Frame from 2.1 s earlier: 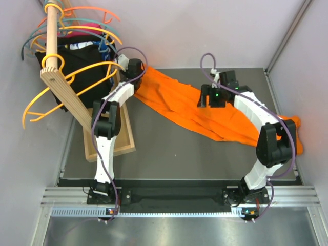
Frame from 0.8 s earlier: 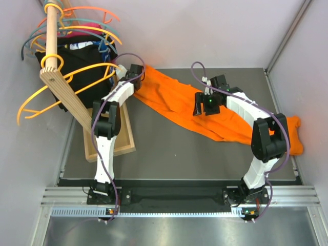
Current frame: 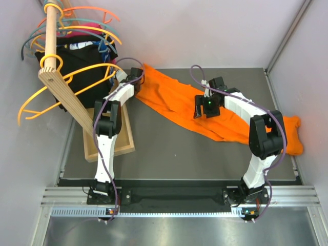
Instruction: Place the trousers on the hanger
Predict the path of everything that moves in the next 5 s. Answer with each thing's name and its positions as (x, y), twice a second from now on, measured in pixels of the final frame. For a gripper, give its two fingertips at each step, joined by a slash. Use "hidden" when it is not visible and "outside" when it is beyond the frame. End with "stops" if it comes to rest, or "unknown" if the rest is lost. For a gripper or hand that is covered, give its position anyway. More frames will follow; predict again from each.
robot's left gripper: (131, 94)/(132, 92) (131, 93)/(131, 93) (131, 93)/(132, 92) (130, 89)/(130, 89) (128, 79)/(128, 79) (129, 83)/(129, 83) (129, 84)/(129, 84) (129, 85)/(129, 85) (129, 85)/(129, 85) (128, 88)/(128, 88) (126, 89)/(126, 89)
robot's right gripper: (194, 118)/(206, 117) (195, 120)/(207, 119) (195, 124)/(208, 123) (195, 125)/(208, 124) (200, 130)/(213, 128) (209, 134)/(220, 133) (216, 137)/(225, 137) (218, 138)/(226, 137) (224, 137)/(224, 137) (223, 143)/(223, 143) (222, 145)/(222, 145)

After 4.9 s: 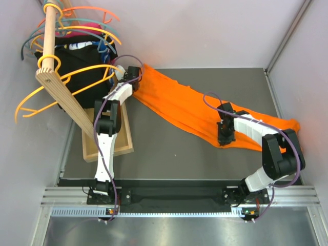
robot's left gripper: (126, 89)/(126, 89) (127, 85)/(127, 85) (125, 87)/(126, 86) (126, 80)/(131, 76) (140, 73)/(146, 67) (147, 77)/(150, 72) (149, 77)/(155, 72) (149, 63)/(149, 63) (156, 72)/(156, 72) (150, 80)/(150, 80) (145, 79)/(145, 79)
robot's right gripper: (222, 145)/(222, 145) (223, 145)/(223, 145) (219, 147)/(223, 147) (214, 119)/(225, 121) (214, 99)/(225, 103) (213, 101)/(224, 105) (198, 85)/(206, 88) (189, 86)/(195, 89) (191, 93)/(198, 96) (192, 94)/(199, 97) (203, 100)/(214, 104)

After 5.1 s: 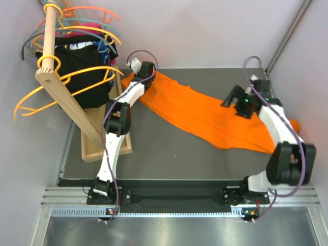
orange trousers: (213, 117) (213, 117) (213, 117) (213, 117) (213, 117) (212, 117) (209, 114) (207, 111) (206, 110) (208, 110) (213, 110)
robot's left gripper: (147, 78)/(147, 78) (160, 91)/(160, 91) (181, 100)/(181, 100) (185, 100)/(185, 100) (186, 102)/(186, 102) (185, 103)/(185, 103) (185, 104)/(185, 104) (192, 103)/(192, 103) (210, 107)/(210, 107) (222, 126)/(222, 126) (241, 137)/(241, 137)
robot's right gripper: (221, 105)/(235, 113) (248, 127)/(263, 140) (267, 146)/(276, 163) (280, 148)/(285, 165) (284, 148)/(287, 163) (286, 146)/(288, 154) (285, 141)/(285, 142) (289, 116)/(290, 117) (289, 109)/(290, 110) (288, 100)/(289, 101) (287, 90)/(288, 91)

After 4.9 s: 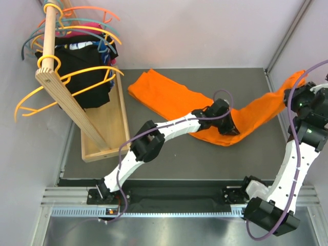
orange trousers: (213, 109) (214, 113) (212, 114) (205, 111) (193, 106) (186, 105) (184, 106) (183, 108) stops
robot's left gripper: (239, 135)/(239, 135) (231, 140)/(231, 140) (208, 107)/(208, 107) (183, 94)/(183, 94) (163, 90)/(163, 90) (150, 88)/(150, 88) (146, 92)/(146, 92) (143, 94)/(143, 94) (142, 96)/(142, 96) (144, 95)/(144, 95) (166, 121)/(166, 121)
robot's right gripper: (288, 90)/(289, 91) (280, 89)/(281, 89) (258, 84)/(259, 84) (219, 74)/(219, 74) (188, 58)/(189, 58) (172, 66)/(173, 66) (158, 72)/(159, 72) (150, 81)/(151, 81) (143, 91)/(144, 91) (147, 92)/(154, 93) (200, 87)/(207, 90)

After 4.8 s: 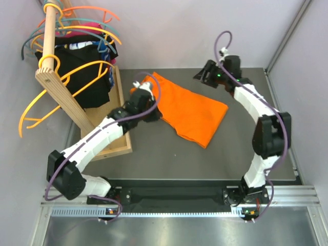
robot's left gripper: (161, 115)/(161, 115) (183, 107)/(183, 107) (173, 94)/(173, 94) (161, 83)/(161, 83) (159, 82)/(159, 82) (162, 83)/(162, 83) (154, 82)/(154, 82) (154, 91)/(154, 91) (154, 85)/(154, 85) (151, 83)/(154, 80) (150, 79)/(156, 74)
robot's right gripper: (193, 79)/(200, 82) (199, 111)/(204, 114) (193, 115)/(194, 115) (193, 123)/(193, 123) (203, 127)/(203, 128) (208, 102)/(209, 103) (216, 108)/(217, 109) (192, 131)/(193, 132) (210, 133)/(212, 134) (215, 125)/(219, 128) (217, 126)/(222, 130)

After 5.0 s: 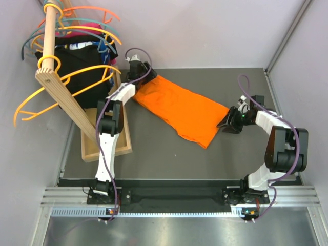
orange trousers: (182, 109) (182, 109) (182, 109) (182, 109) (182, 109) (182, 109) (181, 109) (180, 108) (181, 108) (189, 111) (210, 117)
robot's left gripper: (149, 78)/(156, 74) (147, 76)/(154, 73) (152, 80)/(157, 78) (152, 81)/(160, 78) (154, 82)/(158, 81) (157, 81)/(157, 81) (156, 75)/(156, 75) (142, 82)/(156, 77) (148, 71)/(162, 64) (164, 92)/(176, 89) (149, 96)/(161, 97)
robot's right gripper: (218, 126)/(223, 130) (221, 126)/(226, 131) (222, 126)/(227, 131) (221, 126)/(227, 131) (222, 125)/(227, 130) (222, 125)/(227, 130) (221, 125)/(227, 130) (219, 123)/(226, 130) (211, 122)/(215, 127) (221, 127)/(222, 127) (250, 116)/(262, 124)

